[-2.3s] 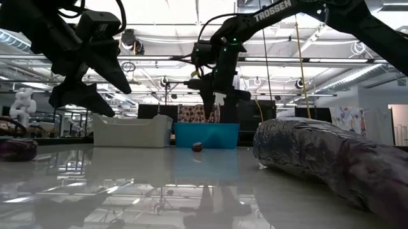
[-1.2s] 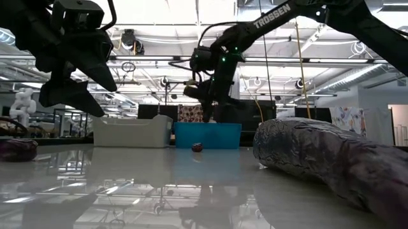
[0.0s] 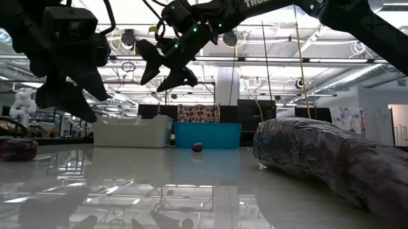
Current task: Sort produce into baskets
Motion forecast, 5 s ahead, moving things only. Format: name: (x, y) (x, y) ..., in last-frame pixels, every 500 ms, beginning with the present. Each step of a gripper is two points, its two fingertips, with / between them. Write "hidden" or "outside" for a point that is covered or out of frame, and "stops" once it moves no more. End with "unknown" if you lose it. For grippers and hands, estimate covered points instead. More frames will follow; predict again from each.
long purple eggplant: (337, 163) (337, 163) (337, 163) (337, 163) (337, 163) (337, 163) (321, 158) (307, 156) (248, 90) (214, 96) (207, 105)
robot's left gripper: (95, 122)/(105, 99) (114, 115)/(114, 99) (139, 92)/(126, 69) (243, 54)/(233, 28) (313, 73)/(271, 65) (302, 121)/(250, 141) (281, 146)/(223, 168) (239, 153)/(208, 159) (220, 96)/(215, 95) (193, 102)/(194, 102) (189, 107)/(190, 108)
robot's right gripper: (142, 82)/(157, 89) (180, 65)/(194, 75) outside outside outside outside outside outside outside outside outside

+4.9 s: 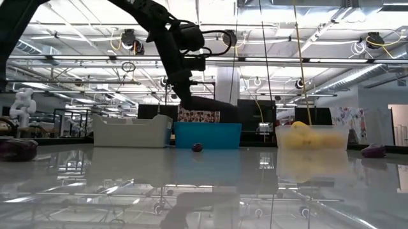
small purple eggplant: (197, 147) (197, 147) (197, 147) (197, 147) (198, 147) (199, 147) (199, 136) (199, 122) (198, 108) hidden hidden
robot's left gripper: (189, 107)/(190, 108) (188, 106)/(189, 106) (195, 106)/(206, 99) (186, 137)/(203, 136) (192, 146)/(209, 144) (192, 146)/(203, 145) (197, 145)/(201, 145) (204, 109)/(206, 108) (195, 106)/(197, 105) (186, 98)/(193, 97) (135, 61)/(130, 48)

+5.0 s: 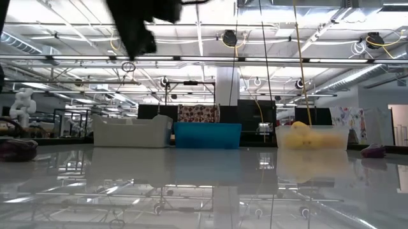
small purple eggplant: (17, 150) (17, 150) (17, 150) (17, 150) (17, 150) (56, 128) (143, 97) hidden hidden hidden hidden
robot's left gripper: (135, 61)/(130, 48) (29, 55)/outside (32, 114)/outside (42, 139)/outside (46, 157)/outside (49, 154)/(25, 157) (170, 82)/(170, 81) (206, 99)/(209, 96) (203, 110)/(210, 106) (192, 70)/(199, 62) (181, 57)/(188, 49)
robot's right gripper: outside outside outside outside outside outside outside outside outside/(288, 5) (327, 67)/(344, 72) (353, 128)/(383, 130)

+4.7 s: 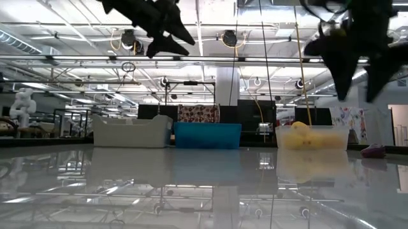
small purple eggplant: (374, 151) (374, 151) (374, 151) (315, 131) (253, 88) hidden hidden hidden hidden hidden hidden
robot's left gripper: (188, 56)/(194, 46) (179, 61)/(185, 53) (168, 76)/(175, 67) (167, 72)/(172, 62) (168, 64)/(173, 51) (165, 54)/(168, 39) (162, 51)/(164, 35) (174, 41)/(178, 27) (183, 35)/(187, 21) (184, 32)/(184, 17) (183, 32)/(184, 16)
robot's right gripper: (341, 99)/(366, 101) (357, 136)/(389, 136) (363, 154)/(393, 156) (332, 146)/(337, 148) (245, 82)/(248, 85) (212, 92)/(215, 94) (212, 104)/(224, 108) (237, 96)/(255, 103) (306, 78)/(340, 82) outside outside

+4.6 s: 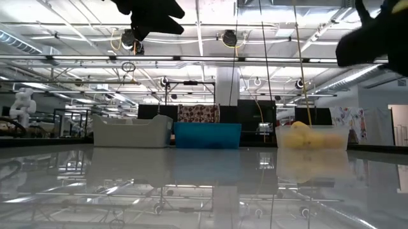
robot's left gripper: (184, 32)/(184, 16) (183, 32)/(184, 16) (183, 33)/(185, 16) (180, 35)/(185, 15) (164, 50)/(167, 33) (173, 35)/(174, 18) (161, 10)/outside (124, 14)/(122, 3) (109, 35)/(106, 22) (111, 61)/(108, 47) (113, 72)/(110, 59)
robot's right gripper: outside outside (387, 123)/(390, 123) (242, 82)/(244, 83) (218, 101)/(222, 103) (213, 94)/(221, 101) (212, 42)/(218, 54) (238, 9)/(241, 22) (266, 12)/(264, 27) (295, 34)/(291, 49) (297, 60)/(294, 70)

